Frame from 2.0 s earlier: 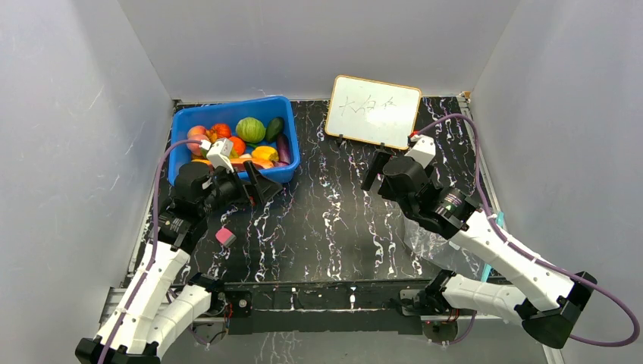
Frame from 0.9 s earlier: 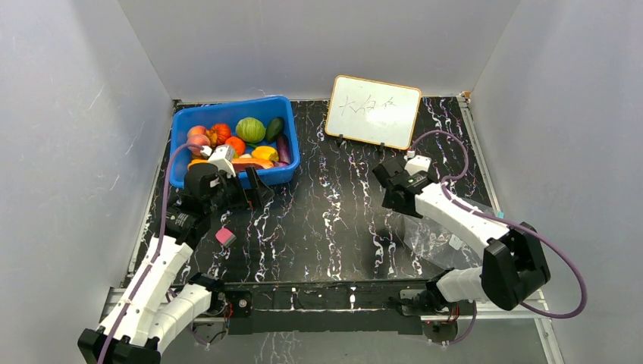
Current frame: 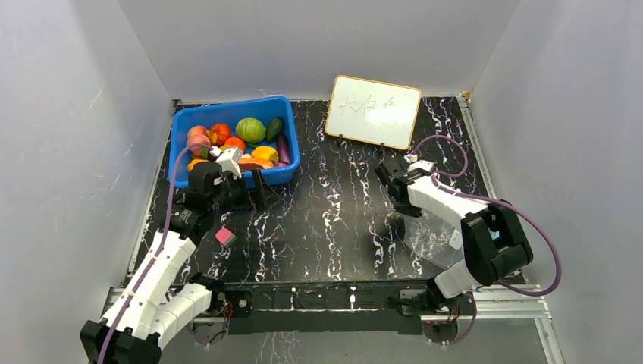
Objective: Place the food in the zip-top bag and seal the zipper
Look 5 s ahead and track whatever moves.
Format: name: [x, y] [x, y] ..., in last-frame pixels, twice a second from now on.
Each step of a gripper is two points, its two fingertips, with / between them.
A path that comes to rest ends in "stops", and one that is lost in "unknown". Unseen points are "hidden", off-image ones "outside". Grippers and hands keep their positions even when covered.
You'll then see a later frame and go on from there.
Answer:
clear zip-top bag with blue zipper: [450, 236] [450, 237] [451, 238] [446, 237] [443, 234] [443, 233] [442, 233] [438, 233] [396, 223] [364, 207] [350, 194]
robot's left gripper: [257, 200]/[280, 198] [261, 199]/[282, 199] [257, 201]/[279, 201] [257, 198]/[279, 198] [262, 197]/[282, 196] [262, 198]/[282, 198] [262, 199]/[283, 199] [264, 204]/[284, 205] [277, 205]/[294, 205] [301, 209]/[317, 208] [318, 212]/[335, 215]
robot's right gripper: [412, 212]/[415, 213] [407, 212]/[416, 215] [411, 215]/[411, 215] [406, 209]/[406, 209] [391, 209]/[391, 209] [397, 216]/[406, 218] [397, 223]/[405, 224] [393, 217]/[393, 217] [359, 194]/[359, 194] [339, 173]/[339, 173] [335, 168]/[335, 168]

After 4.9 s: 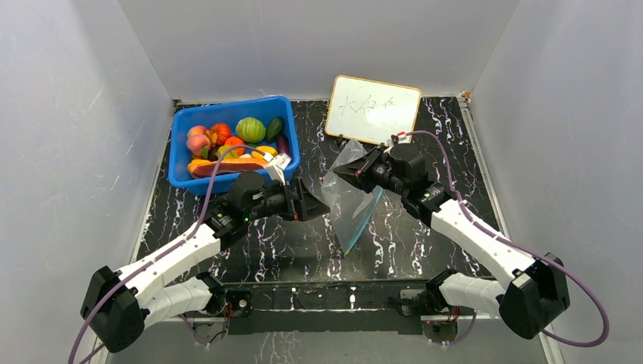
clear zip-top bag with blue zipper: [351, 195] [349, 189] [346, 189] [342, 186] [334, 183] [318, 175] [306, 170] [302, 169] [302, 168] [301, 171] [303, 175]
robot's left gripper: [314, 208]/[330, 210] [321, 216]/[338, 219] [331, 209]/[331, 209] [331, 198]/[331, 198] [325, 199]/[325, 199] [320, 181]/[320, 181] [301, 171]/[301, 171] [298, 167]/[298, 167] [297, 169]/[297, 169] [295, 170]/[295, 170] [301, 175]/[301, 175]
robot's right gripper: [335, 169]/[335, 169] [334, 165]/[334, 165] [336, 166]/[341, 173] [347, 175]/[364, 172] [350, 200]/[365, 181] [351, 204]/[364, 180] [346, 203]/[354, 186] [333, 206]/[340, 190] [336, 192]/[338, 190] [340, 198]/[342, 194] [339, 199]/[339, 199]

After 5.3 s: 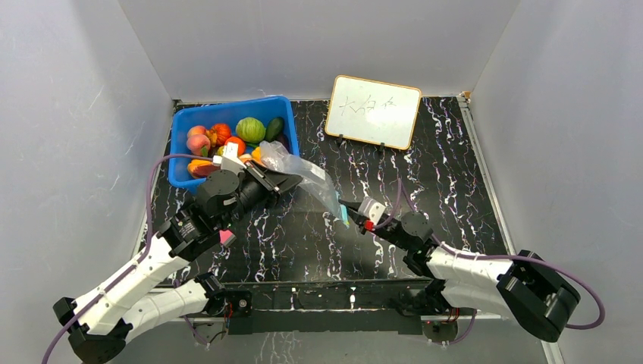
clear zip-top bag with blue zipper: [305, 178] [317, 190] [321, 194] [320, 197] [335, 179] [350, 175] [344, 185] [337, 190] [337, 186] [337, 182] [331, 182]
robot's left gripper: [301, 177]/[301, 177] [280, 193]/[297, 177] [280, 192]/[301, 185] [278, 185]/[300, 182] [306, 194]/[327, 196] [322, 195]/[340, 196] [321, 193]/[341, 196] [323, 194]/[340, 197] [325, 192]/[327, 192] [319, 195]/[330, 198] [320, 189]/[320, 189]
robot's right gripper: [337, 201]/[337, 201] [352, 197]/[352, 197] [359, 193]/[359, 193] [364, 188]/[364, 188] [374, 184]/[374, 184] [365, 180]/[365, 180] [340, 191]/[340, 191] [337, 189]/[337, 189] [345, 195]/[345, 195] [342, 199]/[342, 199] [352, 184]/[353, 184]

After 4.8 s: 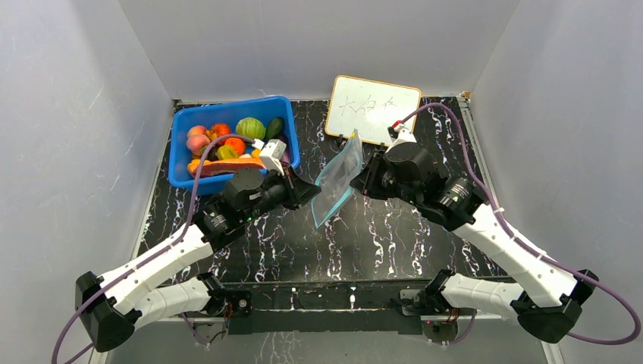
clear zip-top bag with blue zipper: [338, 180] [323, 184] [321, 186] [334, 183] [356, 179] [377, 174] [367, 194] [364, 203] stops
robot's left gripper: [320, 188]/[320, 188] [321, 183]/[321, 183] [322, 184]/[322, 184] [309, 181]/[309, 181] [300, 187]/[318, 185] [287, 175]/[316, 176] [260, 162]/[282, 157] [246, 151]/[268, 144] [237, 132]/[263, 125] stops
robot's right gripper: [352, 183]/[354, 183] [332, 173]/[340, 177] [322, 169]/[328, 171] [365, 162]/[365, 162] [364, 166]/[364, 166] [389, 159]/[389, 159] [366, 185]/[366, 185] [348, 189]/[348, 189] stops

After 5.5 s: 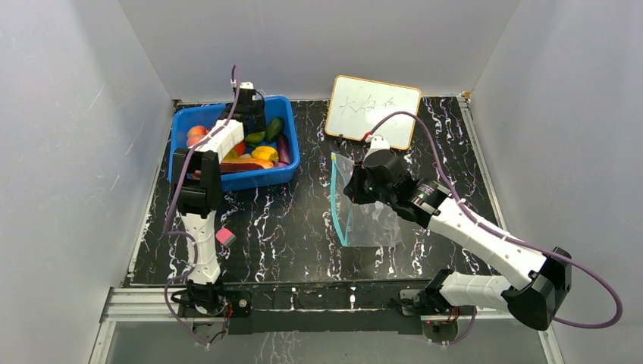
clear zip-top bag with blue zipper: [363, 203] [363, 204] [361, 204] [354, 203] [348, 202] [342, 201] [336, 199] [331, 198] [328, 197] stops
green toy cabbage: [250, 130] [250, 127] [258, 138] [275, 161] [288, 176] [294, 179] [299, 184] [299, 186] stops
robot's left gripper: [242, 128]/[258, 126] [239, 123]/[256, 119] [245, 139]/[261, 134] [262, 166]/[275, 161] [279, 173]/[285, 169] [287, 176]/[288, 171] [295, 184]/[296, 178] [291, 183]/[296, 179] [287, 185]/[296, 181] [289, 186]/[298, 182] [293, 189]/[302, 185]
robot's right gripper: [345, 190]/[345, 190] [346, 190]/[346, 190] [344, 190]/[344, 190] [342, 189]/[342, 189] [335, 186]/[335, 186] [328, 186]/[328, 186] [321, 183]/[321, 183] [322, 182]/[322, 182] [312, 179]/[312, 179] [305, 180]/[305, 180] [302, 179]/[302, 179]

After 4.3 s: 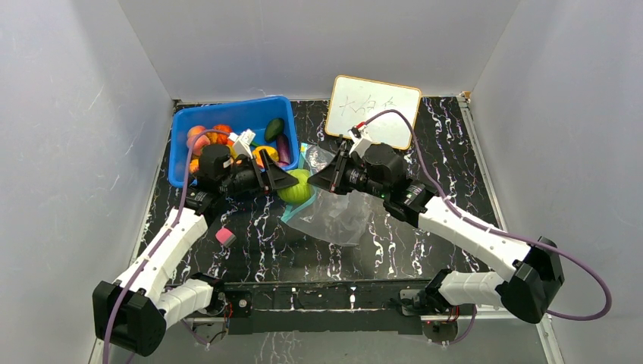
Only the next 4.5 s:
clear zip-top bag with blue zipper: [328, 197] [325, 197] [321, 197] [313, 197] [306, 197] [308, 197] [313, 195] [350, 189] [349, 196] [347, 198]
green toy cabbage: [296, 187] [298, 189] [297, 190] [309, 202] [322, 221] [318, 224] [319, 222] [368, 210] [364, 220] [360, 223]
robot's left gripper: [288, 186]/[297, 181] [291, 188]/[301, 184] [292, 190]/[304, 184] [286, 187]/[300, 183] [274, 185]/[292, 181] [278, 185]/[288, 184] [296, 176]/[296, 176] [323, 171]/[323, 171] [309, 175]/[322, 172] [271, 154]/[297, 151]
robot's right gripper: [309, 180]/[309, 180] [303, 180]/[303, 180] [303, 177]/[303, 177] [311, 175]/[311, 175] [316, 177]/[316, 177] [320, 177]/[320, 177] [335, 178]/[335, 178] [373, 167]/[373, 167] [363, 186]/[363, 186] [359, 184]/[359, 184]

